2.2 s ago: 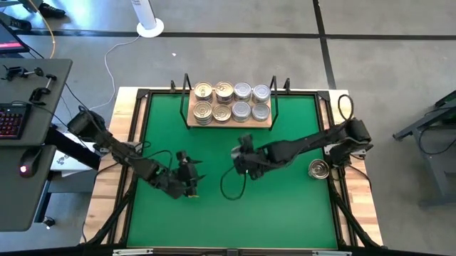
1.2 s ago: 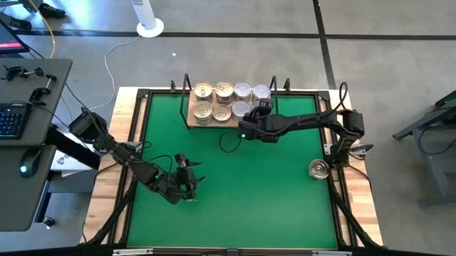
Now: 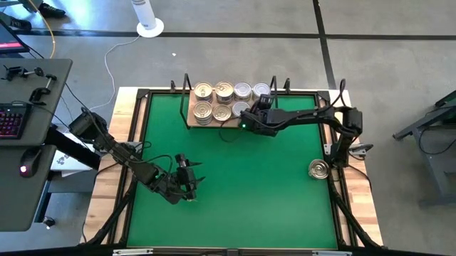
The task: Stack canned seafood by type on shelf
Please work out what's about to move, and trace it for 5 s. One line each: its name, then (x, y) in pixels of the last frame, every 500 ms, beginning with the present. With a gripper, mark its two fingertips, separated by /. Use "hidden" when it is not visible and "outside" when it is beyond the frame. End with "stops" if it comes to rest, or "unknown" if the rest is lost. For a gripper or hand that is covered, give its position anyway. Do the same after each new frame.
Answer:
gold-lidded can with pink label: (318, 169) (318, 169) (318, 169) (318, 169) (318, 169) (318, 169) (318, 169) (287, 179) (249, 190) (236, 193) (233, 191)
robot's left gripper: (202, 164)/(206, 176) (202, 164)/(206, 176) (202, 165)/(206, 177) (202, 165)/(206, 177) (202, 165)/(206, 177) (202, 170)/(205, 182) (200, 169)/(204, 181) (201, 169)/(205, 181) (201, 170)/(205, 182) (203, 176)/(207, 188) (218, 190)/(219, 203)
robot's right gripper: (259, 110)/(261, 104) (257, 115)/(258, 108) (258, 122)/(259, 112) (256, 120)/(257, 108) (257, 115)/(259, 104) (264, 148)/(265, 136) (312, 172)/(313, 170) (313, 174)/(313, 174) (245, 189)/(245, 189) (260, 195)/(261, 191) (246, 202)/(246, 184)

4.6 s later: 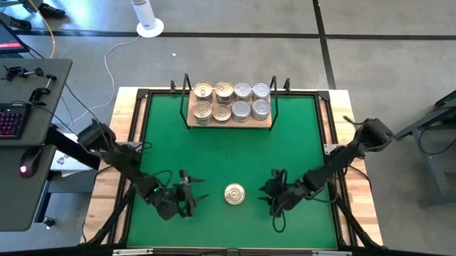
gold-lidded can with pink label: (234, 193) (233, 191) (232, 190) (230, 190) (225, 188) (221, 188) (218, 190) (217, 192) (212, 190) (206, 186) (201, 186)
robot's left gripper: (206, 181)/(208, 193) (221, 189)/(221, 201) (225, 184)/(226, 193) (225, 185)/(225, 193) (217, 183)/(217, 191) (208, 182)/(208, 190) (213, 184)/(213, 189) (210, 188)/(210, 191) (206, 188)/(206, 191) (201, 184)/(201, 187) (198, 187)/(198, 187)
robot's right gripper: (258, 198)/(259, 191) (241, 200)/(243, 182) (233, 200)/(232, 182) (233, 199)/(232, 183) (230, 196)/(231, 181) (229, 196)/(229, 183) (226, 196)/(226, 183) (230, 192)/(231, 179) (233, 197)/(233, 183) stops

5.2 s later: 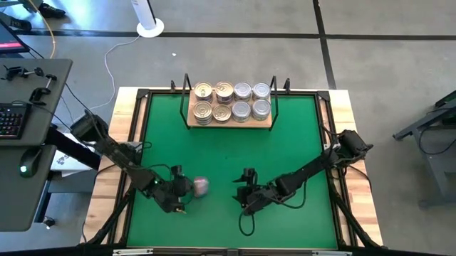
gold-lidded can with pink label: (199, 186) (202, 188) (204, 189) (206, 190) (208, 190) (210, 190) (213, 179) (217, 148) (223, 113) stops
robot's left gripper: (194, 187)/(194, 187) (195, 186)/(195, 186) (205, 181)/(205, 181) (196, 185)/(196, 185) (203, 188)/(203, 188) (207, 185)/(207, 185) (199, 182)/(199, 182) (193, 180)/(193, 180) stops
robot's right gripper: (232, 196)/(232, 182) (226, 200)/(220, 188) (215, 198)/(207, 187) (211, 192)/(204, 178) (212, 196)/(203, 182) (214, 195)/(206, 185) (216, 194)/(211, 187) (218, 149)/(218, 141) (226, 115)/(227, 108) (224, 114)/(225, 106) (223, 116)/(225, 104)

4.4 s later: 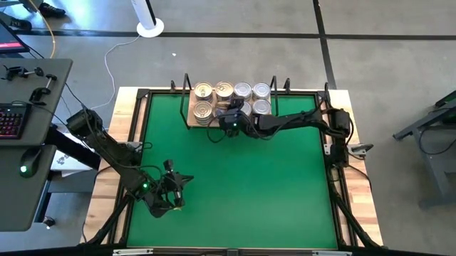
robot's left gripper: (194, 177)/(194, 177) (194, 177)/(194, 177) (194, 178)/(194, 178) (194, 178)/(194, 178) (194, 178)/(194, 178) (197, 174)/(197, 174) (210, 152)/(210, 152) (178, 141)/(178, 141) (177, 148)/(177, 148) stops
robot's right gripper: (224, 113)/(225, 106) (223, 115)/(225, 103) (224, 120)/(224, 108) (226, 123)/(226, 111) (246, 140)/(245, 128) (273, 160)/(272, 157) (279, 169)/(279, 169) (281, 169)/(281, 169) (283, 169)/(283, 169) (291, 158)/(291, 158) (288, 158)/(288, 158)

